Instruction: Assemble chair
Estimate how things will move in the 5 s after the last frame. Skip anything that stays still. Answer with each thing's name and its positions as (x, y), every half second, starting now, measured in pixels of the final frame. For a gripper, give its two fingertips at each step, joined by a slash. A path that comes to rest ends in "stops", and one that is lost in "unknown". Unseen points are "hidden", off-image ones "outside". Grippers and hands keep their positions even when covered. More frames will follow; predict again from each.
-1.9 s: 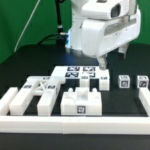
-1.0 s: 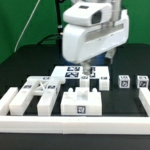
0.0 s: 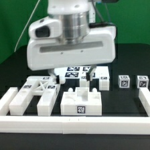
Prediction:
white chair seat: (81, 102) (81, 102) (85, 102) (92, 102) (94, 102) (104, 105) (122, 109) (129, 111) stops
gripper: (58, 85)/(83, 82) (59, 94)/(85, 92) (60, 99)/(85, 97) (72, 98)/(73, 98) (72, 98)/(73, 98) (83, 100)/(84, 100) (97, 106)/(98, 106) (107, 108)/(108, 108) (99, 108)/(115, 108) (94, 108)/(121, 108) (91, 98)/(118, 97)

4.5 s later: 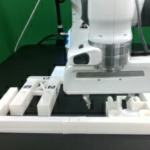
white chair leg: hidden hidden hidden (104, 82) (104, 82) (104, 82) (104, 82) (105, 81) (105, 81) (107, 77) (116, 67)
gripper: (94, 108)/(121, 108) (91, 98)/(118, 97) (96, 86)/(122, 85) (95, 78)/(118, 77) (94, 76)/(117, 75) (96, 78)/(118, 78) (94, 79)/(116, 80) (93, 81)/(114, 82) (99, 82)/(108, 82) (103, 72)/(113, 72) (105, 72)/(115, 72)

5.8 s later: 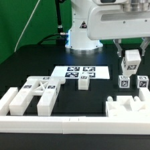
white chair leg: (131, 63) (137, 70) (144, 77) (146, 88) (146, 96) (146, 100) stops
gripper: (124, 56)/(136, 55) (137, 56)/(149, 54) (138, 63)/outside (139, 77)/outside (139, 84)/outside (139, 89)/outside (136, 89)/outside (131, 90)/outside (133, 89)/outside (134, 95)/outside (138, 94)/outside

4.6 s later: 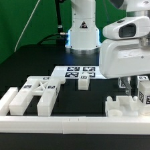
gripper: (134, 95)/outside (141, 94)/outside (139, 93)/outside (140, 91)/(148, 95) (135, 90)/outside (132, 92)/outside (134, 92)/outside (140, 91)/outside (140, 91)/(149, 95) (140, 89)/outside (132, 92)/outside

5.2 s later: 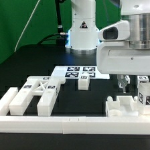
gripper: (131, 92)/outside (134, 93)/outside (141, 93)/outside (141, 92)/(149, 97) (139, 89)/outside (135, 90)/outside (132, 95)/outside (140, 94)/outside (144, 93)/outside (142, 91)/outside (136, 92)/outside

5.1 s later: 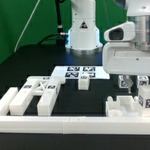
gripper: (136, 93)/outside (134, 97)/outside (140, 96)/outside (138, 94)/(146, 98) (138, 93)/(148, 99) (133, 94)/outside (135, 97)/outside (141, 96)/outside (144, 94)/outside (148, 95)/outside (149, 94)/outside

